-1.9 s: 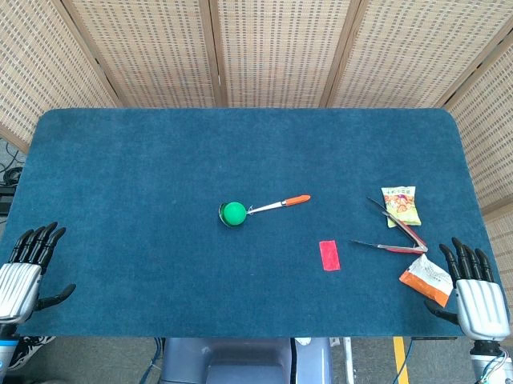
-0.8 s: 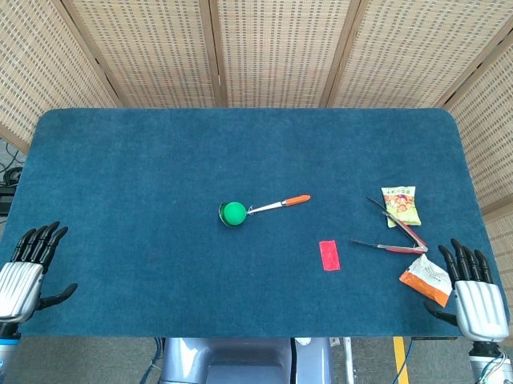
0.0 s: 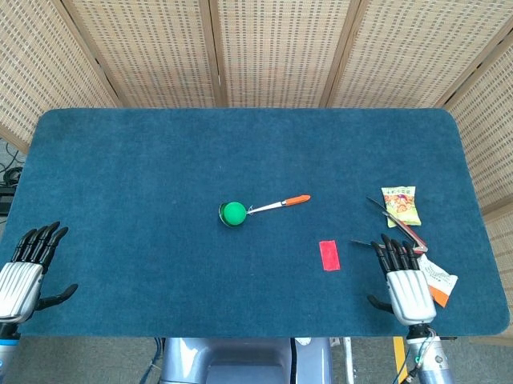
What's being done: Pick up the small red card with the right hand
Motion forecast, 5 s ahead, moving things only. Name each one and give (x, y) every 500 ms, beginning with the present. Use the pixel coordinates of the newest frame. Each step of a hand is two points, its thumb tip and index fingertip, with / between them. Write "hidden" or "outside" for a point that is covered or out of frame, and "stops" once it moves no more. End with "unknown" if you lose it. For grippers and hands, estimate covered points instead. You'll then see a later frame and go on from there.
right robot hand: (369, 297)/(373, 242) (348, 284)/(348, 233) (339, 281)/(339, 231) (334, 277)/(334, 229) (331, 275)/(331, 228) (329, 273)/(329, 227) (325, 266)/(324, 221) (327, 259)/(326, 212) (337, 273)/(337, 226) (335, 277)/(335, 232) (334, 273)/(334, 230)

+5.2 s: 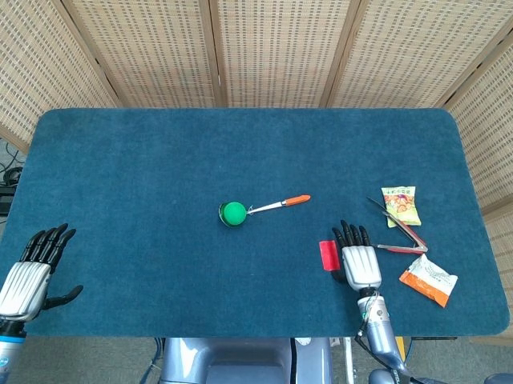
small red card: (329, 255) (329, 254) (329, 254) (329, 253) (329, 253) (329, 253) (329, 251) (329, 250) (328, 247) (331, 242) (344, 241)
right robot hand: (333, 271)/(333, 229) (333, 267)/(335, 233) (333, 266)/(335, 241) (332, 265)/(333, 245) (331, 263)/(333, 249) (331, 263)/(333, 254) (330, 261)/(333, 255) (330, 259)/(333, 255) (329, 253)/(332, 250) (339, 248)/(343, 238) (376, 259)/(385, 229)

